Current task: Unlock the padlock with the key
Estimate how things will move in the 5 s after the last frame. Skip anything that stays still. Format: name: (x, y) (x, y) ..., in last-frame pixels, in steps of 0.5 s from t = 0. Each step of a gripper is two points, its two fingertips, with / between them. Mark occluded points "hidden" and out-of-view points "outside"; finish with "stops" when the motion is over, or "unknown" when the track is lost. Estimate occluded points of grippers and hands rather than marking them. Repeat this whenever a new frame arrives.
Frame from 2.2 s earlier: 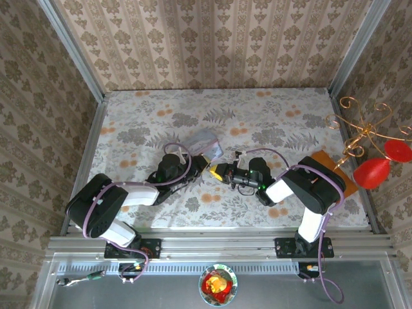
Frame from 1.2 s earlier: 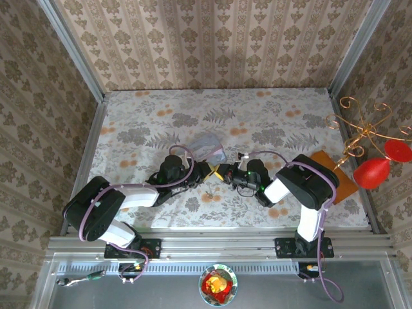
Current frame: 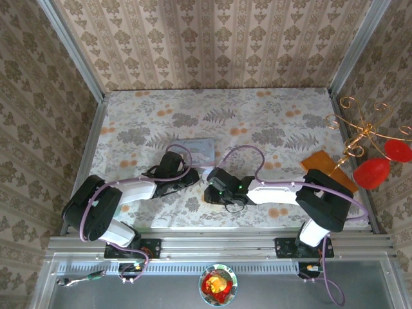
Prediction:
robot's left gripper: (196, 177)/(198, 177) (195, 179)/(197, 179) (191, 182)/(196, 180) (194, 177)/(201, 180) (204, 179)/(209, 188) (209, 181)/(212, 189) (210, 183)/(211, 184) (208, 181)/(208, 181) (208, 173)/(208, 174) (211, 179)/(211, 179) (212, 181)/(212, 181)
robot's right gripper: (208, 197)/(214, 197) (208, 199)/(212, 199) (214, 196)/(214, 196) (215, 180)/(215, 180) (214, 172)/(214, 172) (210, 175)/(210, 175) (209, 176)/(209, 176) (211, 175)/(216, 174) (217, 169)/(223, 172) (213, 174)/(218, 178) (212, 178)/(215, 181)

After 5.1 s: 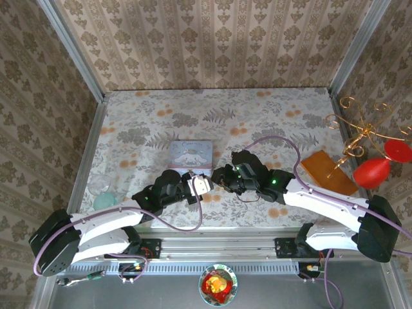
small silver key: hidden (212, 181) (218, 172) (216, 168) (214, 164) (214, 164) (217, 160) (212, 165) stops
robot's left gripper: (212, 181)/(212, 181) (211, 180)/(211, 181) (191, 158)/(200, 164) (208, 162)/(210, 160) (215, 158)/(216, 157) stops
robot's right gripper: (212, 178)/(215, 181) (214, 180)/(214, 180) (223, 173)/(223, 173) (218, 168)/(218, 168) (218, 166)/(218, 166) (218, 165)/(218, 165) (221, 162)/(228, 165) (213, 168)/(216, 169) stops

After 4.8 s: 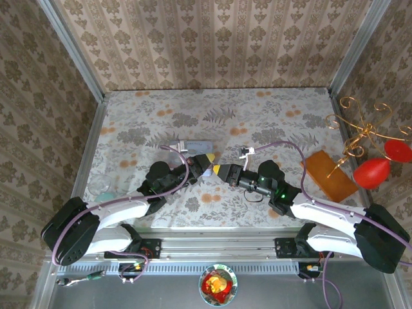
robot's left gripper: (214, 156)/(214, 155) (213, 155)/(213, 155) (186, 160)/(191, 157) (174, 179)/(186, 178) (181, 176)/(196, 175) (187, 168)/(203, 168) (179, 173)/(193, 174) (186, 173)/(197, 174) (190, 170)/(197, 171) (194, 168)/(198, 168) (196, 169)/(197, 169)

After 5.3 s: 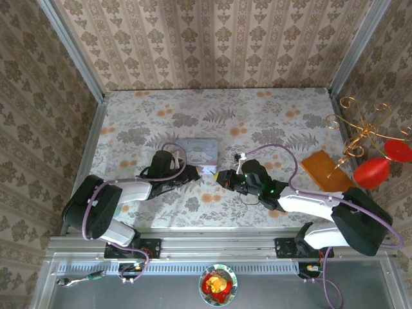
robot's left gripper: (198, 173)/(199, 172) (203, 167)/(204, 166) (203, 166)/(204, 164) stops

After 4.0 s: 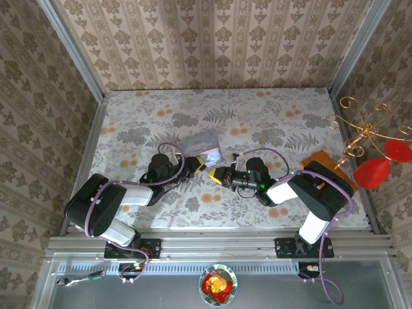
light blue tin box: (200, 151) (200, 150) (200, 150) (201, 149) (203, 149) (201, 153) (198, 156) (195, 160) (197, 162) (199, 162) (200, 162)
small silver key: (207, 171) (208, 170) (208, 170) (207, 169) (207, 169) hidden hidden (199, 184) hidden hidden hidden
robot's left gripper: (203, 163)/(204, 162) (203, 163)/(204, 162) (204, 164)/(205, 162) (204, 163)/(205, 161) (207, 162)/(207, 161) (204, 167)/(205, 166) (189, 169)/(190, 168) (194, 174)/(196, 173) (198, 177)/(199, 176) (201, 177)/(202, 176) (201, 174)/(203, 174)
robot's right gripper: (210, 174)/(211, 174) (211, 174)/(211, 174) (211, 173)/(211, 173) (210, 171)/(210, 172) (210, 170)/(210, 170) (209, 167)/(213, 173) (210, 177)/(218, 175) (205, 197)/(212, 188) (204, 191)/(210, 184) (204, 186)/(207, 182) (204, 184)/(205, 184)

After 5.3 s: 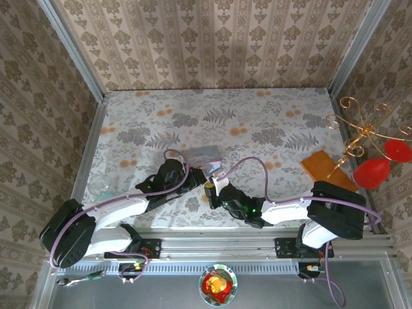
small silver key: (207, 183) (204, 185) (202, 187) (203, 190) (203, 191) (202, 191) hidden hidden hidden hidden (208, 184)
robot's left gripper: (203, 175)/(204, 174) (200, 173)/(202, 172) (197, 179)/(199, 178) (193, 176)/(200, 175) (166, 161)/(178, 158) (171, 162)/(183, 159) (175, 163)/(186, 160) (175, 163)/(186, 160) (175, 163)/(186, 160) (179, 169)/(190, 165) (187, 172)/(198, 168)
robot's right gripper: (206, 185)/(208, 185) (218, 180)/(226, 178) (221, 179)/(230, 177) (218, 183)/(227, 181) (206, 183)/(214, 182) (203, 183)/(210, 182) (200, 183)/(207, 182) (199, 184)/(204, 183) (200, 184)/(202, 184) (206, 183)/(208, 183) (212, 180)/(213, 181)

